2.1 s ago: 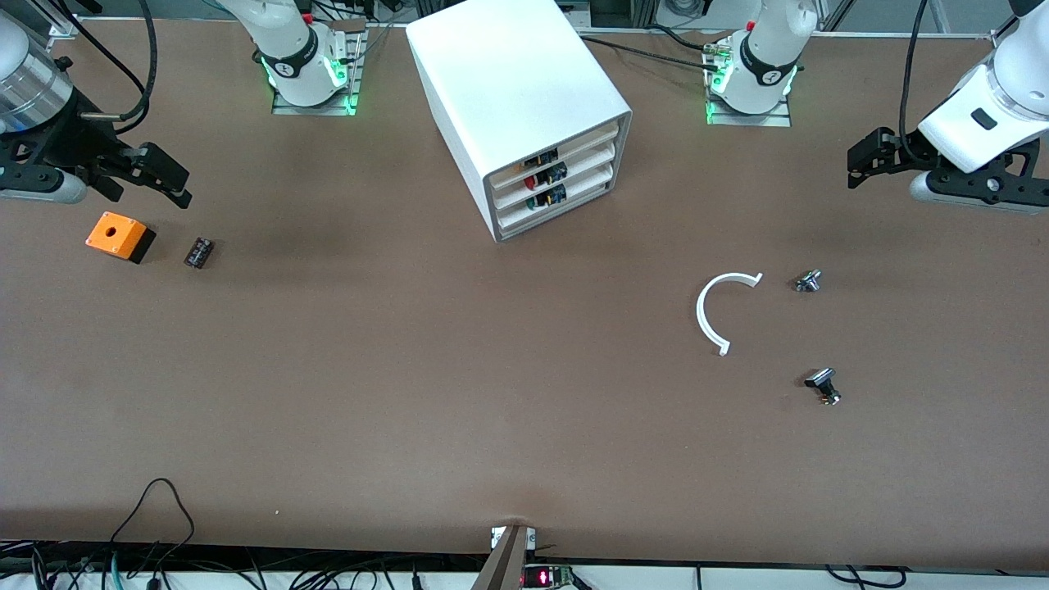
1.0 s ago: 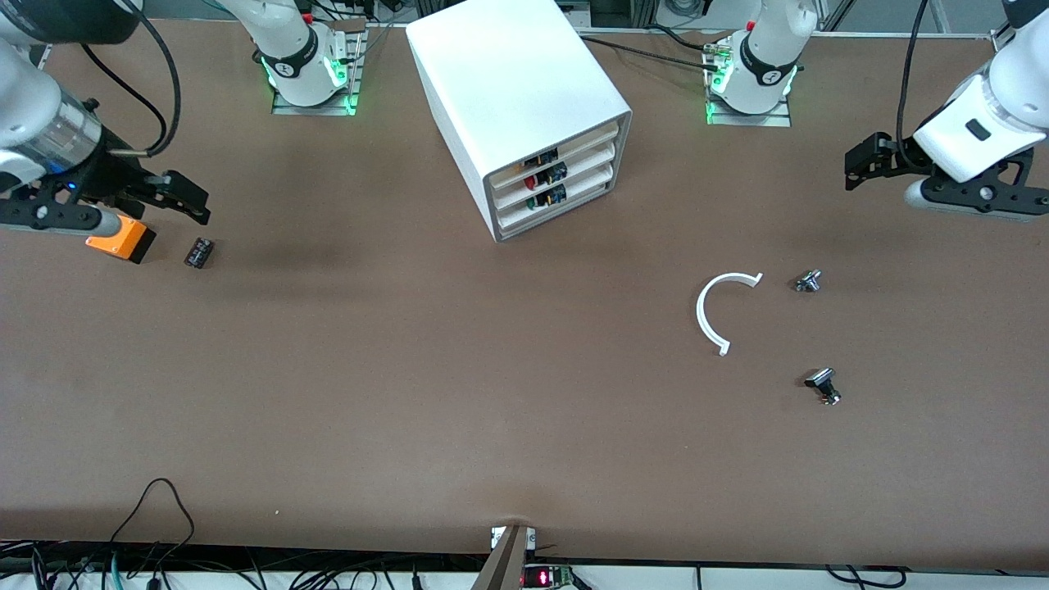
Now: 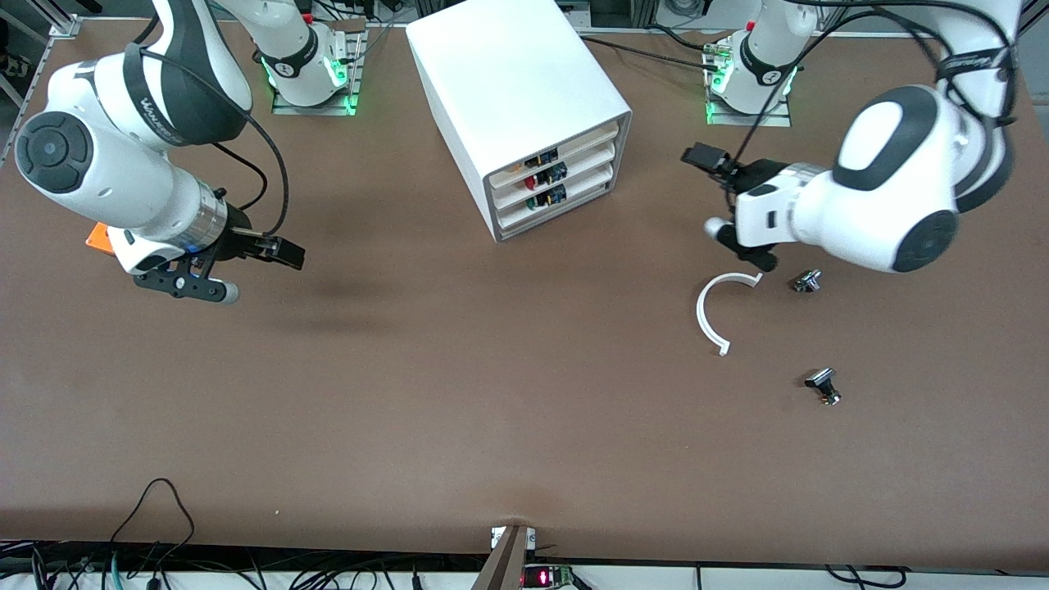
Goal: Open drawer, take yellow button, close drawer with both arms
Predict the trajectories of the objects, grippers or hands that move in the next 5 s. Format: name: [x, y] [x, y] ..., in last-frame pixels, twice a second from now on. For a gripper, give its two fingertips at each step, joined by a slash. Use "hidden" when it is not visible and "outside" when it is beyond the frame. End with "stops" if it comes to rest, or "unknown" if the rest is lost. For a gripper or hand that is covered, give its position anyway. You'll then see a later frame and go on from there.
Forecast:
white drawer: [544, 128] [544, 128] [544, 128] [544, 128] [549, 137] [560, 159] [570, 180] [575, 189] stops
yellow button with black body: [541, 159] [541, 159] [541, 159] [541, 159] [546, 169] [556, 191] [567, 213] [572, 223] stops
robot's left gripper: [685, 155]/[721, 181] [613, 151]/[637, 180] [592, 145]/[606, 173] [582, 148]/[594, 172] [574, 140]/[580, 155] [577, 147]/[580, 152] [604, 193]/[607, 198] [614, 218]/[621, 233] [642, 214]/[663, 243] [688, 214]/[726, 236] [695, 219]/[744, 231]
robot's right gripper: [247, 254]/[297, 265] [291, 262]/[340, 277] [328, 260]/[375, 280] [359, 258]/[404, 283] [393, 257]/[435, 288] [424, 262]/[461, 300] [456, 262]/[488, 303] [514, 260]/[540, 303] [564, 224]/[590, 264] [571, 213]/[596, 251] [570, 221]/[584, 242]

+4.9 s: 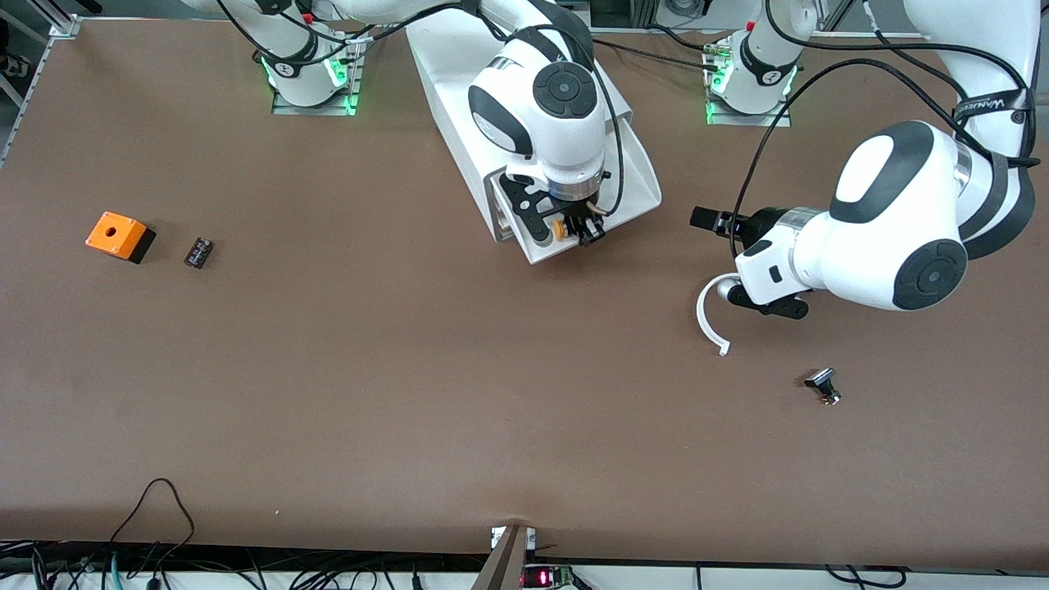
white drawer: [577, 193] [577, 193] [577, 193] [577, 193] [577, 193] [576, 192] [576, 191] [574, 188] [566, 172] [549, 138] [549, 138]
yellow button with black body: [575, 225] [578, 225] [579, 225] [575, 221] [571, 217] [495, 248] [395, 290] [306, 329] [278, 344] [268, 336] [271, 335]
robot's left gripper: [694, 217]/[742, 230] [685, 216]/[740, 224] [688, 217]/[742, 225] [688, 217]/[743, 225] [671, 220]/[727, 215] [643, 241]/[696, 225] [612, 254]/[659, 238] [590, 234]/[635, 216] [580, 221]/[625, 203] [560, 183]/[605, 167] [555, 164]/[601, 149]
robot's right gripper: [570, 220]/[584, 242] [573, 212]/[588, 234] [576, 206]/[593, 229] [577, 212]/[589, 227] [579, 208]/[590, 221] [514, 223]/[529, 235] [390, 269]/[409, 277] [294, 313]/[314, 316] [266, 335]/[284, 336] [259, 328]/[274, 329] [263, 327]/[278, 328]

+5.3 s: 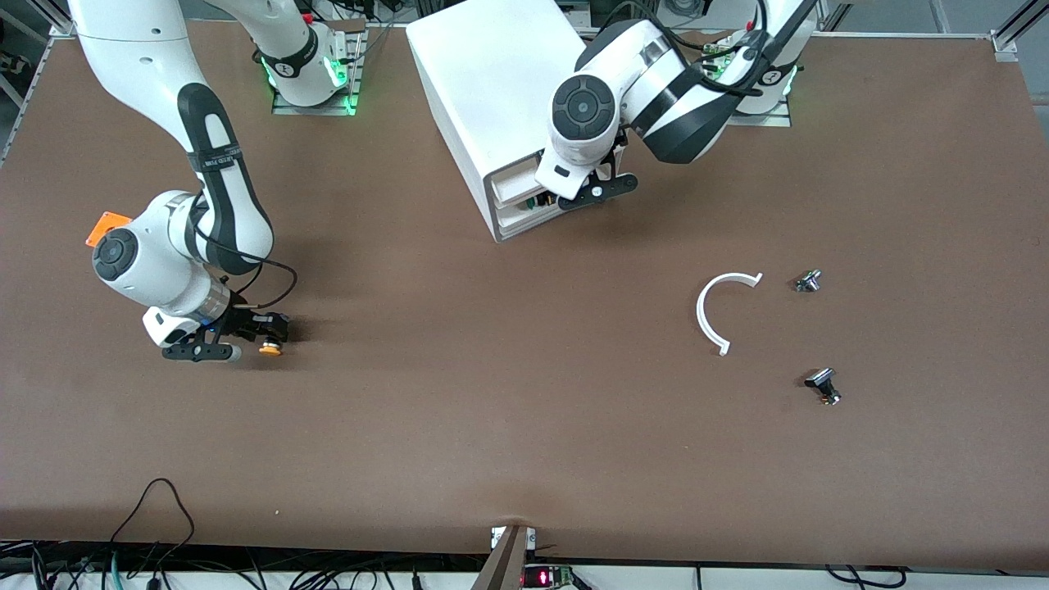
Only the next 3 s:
robot's left gripper: [557, 163]/[604, 148] [572, 194]/[619, 178] [553, 173]/[598, 158] [572, 181]/[619, 165] [656, 203]/[712, 194] [792, 220]/[856, 217] [858, 197]/[925, 192]
robot's right gripper: [253, 337]/[281, 337] [207, 341]/[257, 333] [161, 305]/[218, 296] [114, 250]/[175, 253] [93, 191]/[159, 197] stops

